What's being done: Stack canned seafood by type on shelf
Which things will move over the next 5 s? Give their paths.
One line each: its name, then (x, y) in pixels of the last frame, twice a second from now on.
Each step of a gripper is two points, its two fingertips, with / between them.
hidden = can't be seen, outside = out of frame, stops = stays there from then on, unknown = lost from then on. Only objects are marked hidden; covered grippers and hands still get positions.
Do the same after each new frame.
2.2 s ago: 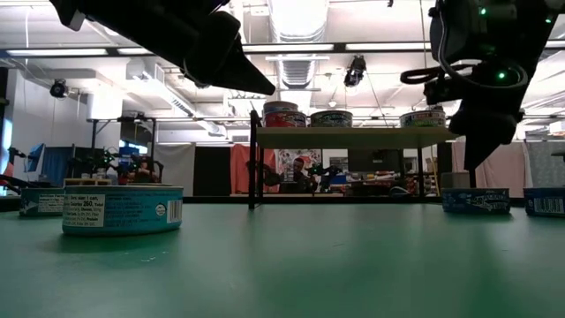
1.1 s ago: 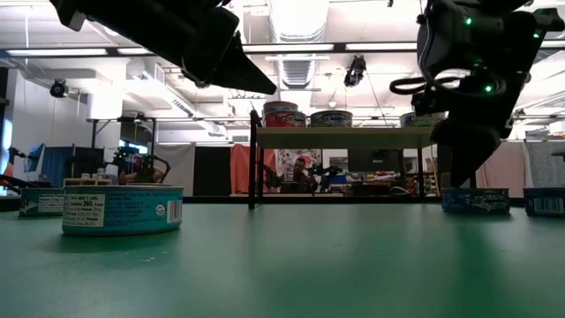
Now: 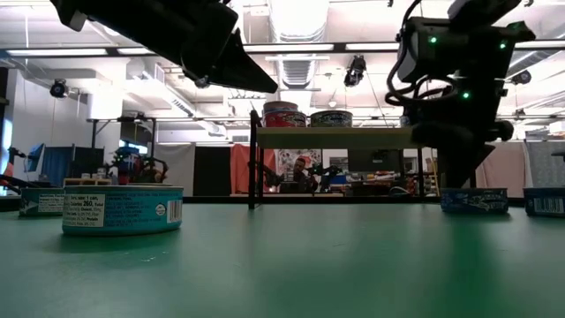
blue tuna can: (474, 201) (445, 201) (434, 203) (434, 203) (434, 203) (434, 203) (434, 203) (434, 203) (430, 196) (415, 184) (404, 202)
robot's left gripper: (266, 88)/(275, 89) (266, 88)/(275, 89) (268, 87)/(277, 86) (291, 55)/(296, 46) (360, 79)/(360, 79) (413, 147)/(413, 147) (406, 172)/(406, 172) (415, 189)/(415, 189) (411, 196)/(411, 196) (404, 213)/(404, 213) (396, 216)/(396, 216)
robot's right gripper: (454, 192)/(454, 192) (430, 197)/(430, 197) (411, 181)/(411, 181) (441, 151)/(441, 151) (481, 159)/(481, 159) (473, 178)/(473, 178) (459, 179)/(460, 181) (451, 173)/(459, 184) (447, 181)/(458, 196) (429, 171)/(437, 189) (450, 206)/(452, 212)

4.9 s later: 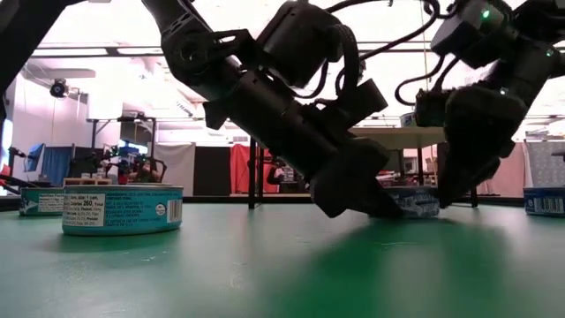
blue tuna can: (404, 202) (404, 203) (404, 203) (404, 202) (403, 202) (403, 198) (403, 194) (403, 193) (406, 180) (411, 145) (390, 98)
robot's left gripper: (400, 216)/(400, 216) (408, 158)/(408, 158) (388, 185)/(388, 185) (385, 190)/(385, 190) (386, 192)/(386, 192) (384, 195)/(384, 195) (387, 194)/(387, 194) (388, 193)/(388, 193) (386, 197)/(386, 197) (372, 138)/(372, 138) (302, 44)/(302, 44)
robot's right gripper: (437, 199)/(439, 207) (457, 196)/(462, 200) (435, 183)/(437, 185) (424, 176)/(433, 187) (422, 175)/(434, 193) (419, 176)/(432, 198) (414, 173)/(426, 200) (402, 183)/(412, 212) (395, 184)/(399, 198) (410, 148)/(412, 161) (391, 110)/(390, 121)

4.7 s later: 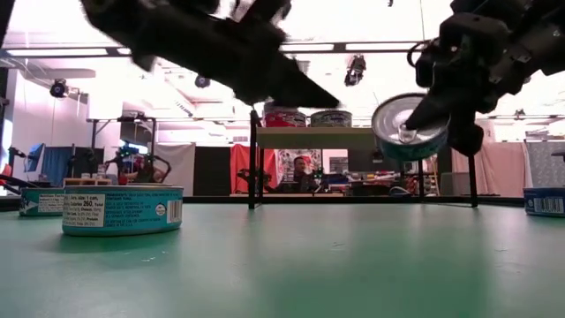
blue tuna can: (411, 127) (376, 79) (364, 65) (358, 51) (349, 45) (343, 39) (317, 52) (311, 47) (318, 31) (322, 26) (337, 11)
robot's left gripper: (338, 104)/(338, 104) (299, 35)/(300, 35) (309, 57)/(315, 36) (332, 61)/(338, 34) (342, 56)/(345, 42) (332, 49)/(333, 34) (302, 66)/(301, 45) (302, 58)/(300, 37) (305, 48)/(303, 27) (313, 40)/(310, 11) (315, 42)/outside
robot's right gripper: (407, 128)/(408, 141) (371, 80)/(370, 93) (357, 67)/(355, 80) (347, 52)/(345, 64) (345, 50)/(342, 62) (350, 42)/(345, 72) outside/(363, 20) (355, 44)/(348, 13) (338, 58)/(328, 20) (334, 42)/(329, 23) (340, 21)/(337, 3)

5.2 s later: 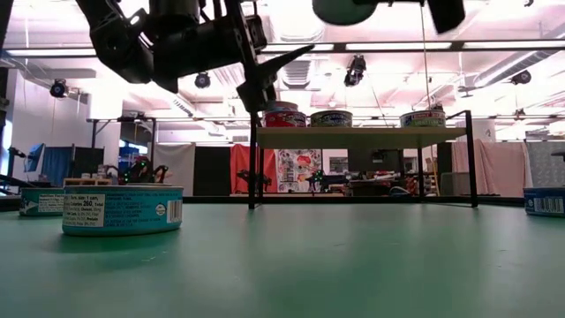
blue tuna can: (344, 3) (357, 1) (365, 12) (365, 43) (365, 74) (364, 98) (366, 106) (368, 107) (369, 110) stops
robot's left gripper: (312, 42)/outside (296, 13)/outside (256, 57)/(260, 39) (238, 55)/(240, 39) (235, 57)/(238, 44) (233, 61)/(237, 47) (231, 67)/(234, 55) stops
robot's right gripper: (352, 0)/outside outside outside (353, 32)/(356, 26) (363, 76)/(364, 70) (367, 97)/(366, 90) (368, 106)/(366, 99) (371, 111)/(371, 104) (371, 111)/(371, 104) (372, 111)/(370, 104) (370, 122)/(368, 115)

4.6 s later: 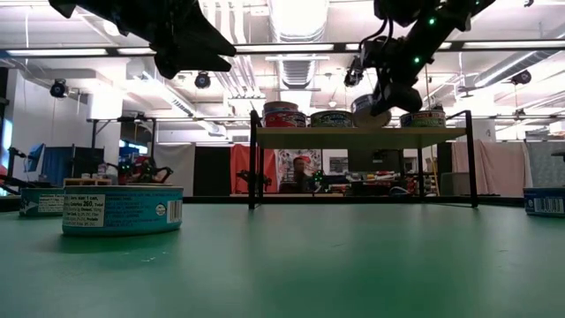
robot's right gripper: (371, 113)/(370, 106) (370, 123)/(368, 115) (370, 123)/(369, 115) (371, 124)/(369, 114) (367, 118)/(365, 105) (369, 122)/(367, 108) (371, 124)/(370, 111) (367, 106)/(368, 101) (366, 99)/(366, 99) (372, 113)/(372, 113) (371, 122)/(371, 122)

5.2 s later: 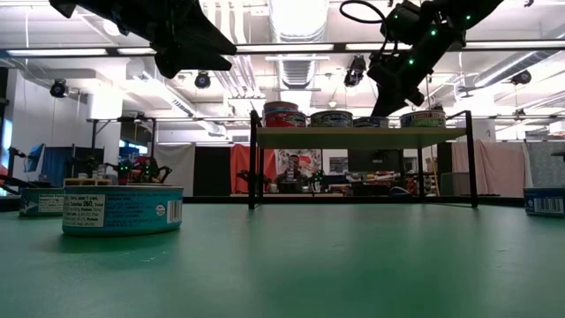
robot's right gripper: (372, 122)/(372, 122) (373, 122)/(373, 122) (371, 127)/(371, 127) (369, 129)/(369, 129) (369, 128)/(369, 128) (369, 127)/(369, 127) (368, 125)/(368, 125) (367, 124)/(367, 124) (364, 103)/(364, 103) (373, 117)/(373, 117) (371, 119)/(371, 119)

